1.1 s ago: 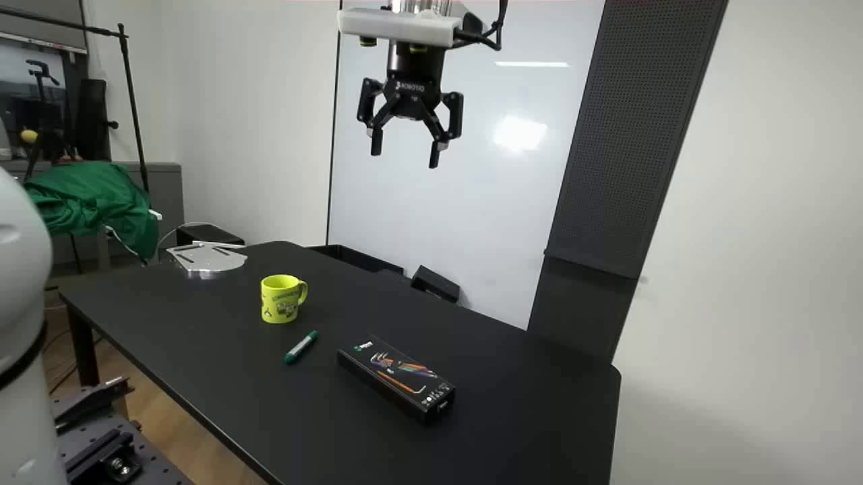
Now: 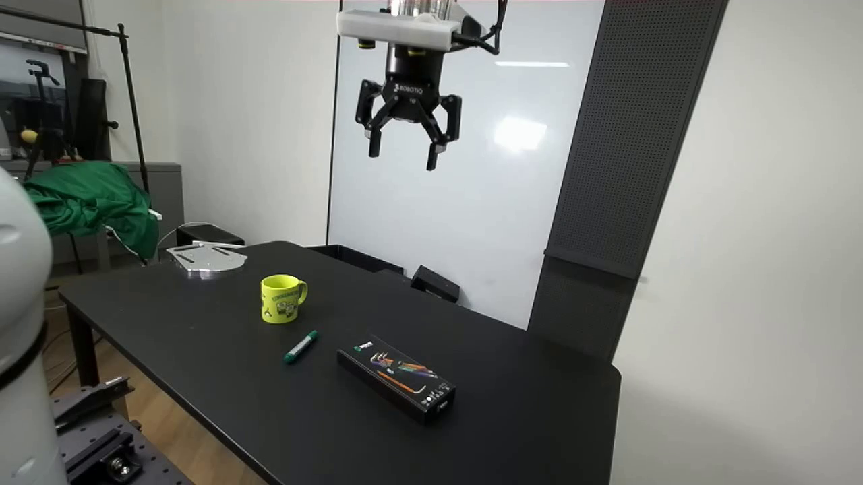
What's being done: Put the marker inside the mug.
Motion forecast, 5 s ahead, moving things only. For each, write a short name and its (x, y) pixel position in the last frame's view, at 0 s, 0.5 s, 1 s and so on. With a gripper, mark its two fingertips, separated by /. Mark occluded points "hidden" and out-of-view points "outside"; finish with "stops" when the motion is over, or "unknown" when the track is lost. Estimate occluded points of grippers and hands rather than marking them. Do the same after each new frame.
gripper: (429, 169)/(378, 158) (417, 186)/(368, 173) (362, 220)/(319, 206) (311, 265)/(272, 252) (306, 274)/(268, 262) (327, 283)/(289, 273) (342, 301)/(305, 291) (331, 318)/(296, 309) (322, 327)/(288, 317) (319, 335)/(286, 324) (315, 345)/(285, 333)

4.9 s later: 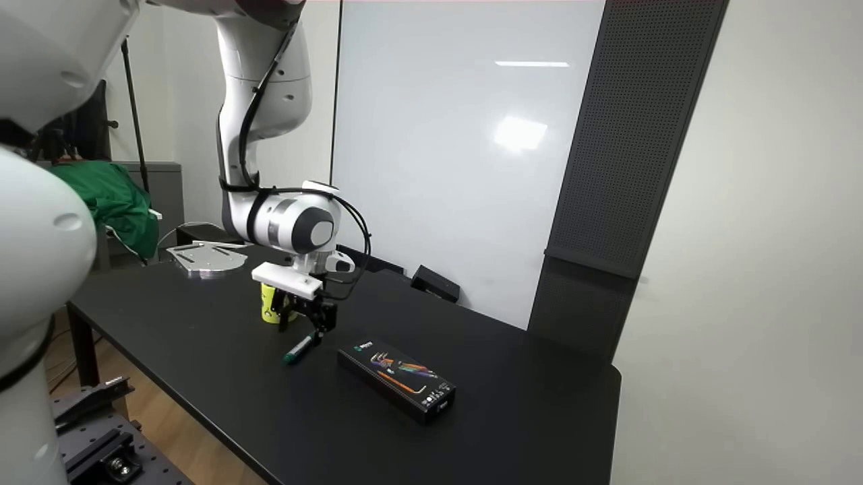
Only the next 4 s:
green marker: (301, 348) (301, 347) (302, 339) (305, 316) (298, 283) (288, 253) (277, 246) (273, 254) (275, 285)
gripper: (316, 343)/(285, 331) (310, 347)/(294, 341) (311, 339)/(306, 335) (316, 322)/(313, 317) (301, 290)/(301, 285) (291, 256)/(294, 252) (277, 251)/(281, 248) (273, 258)/(277, 255) (265, 274)/(273, 268)

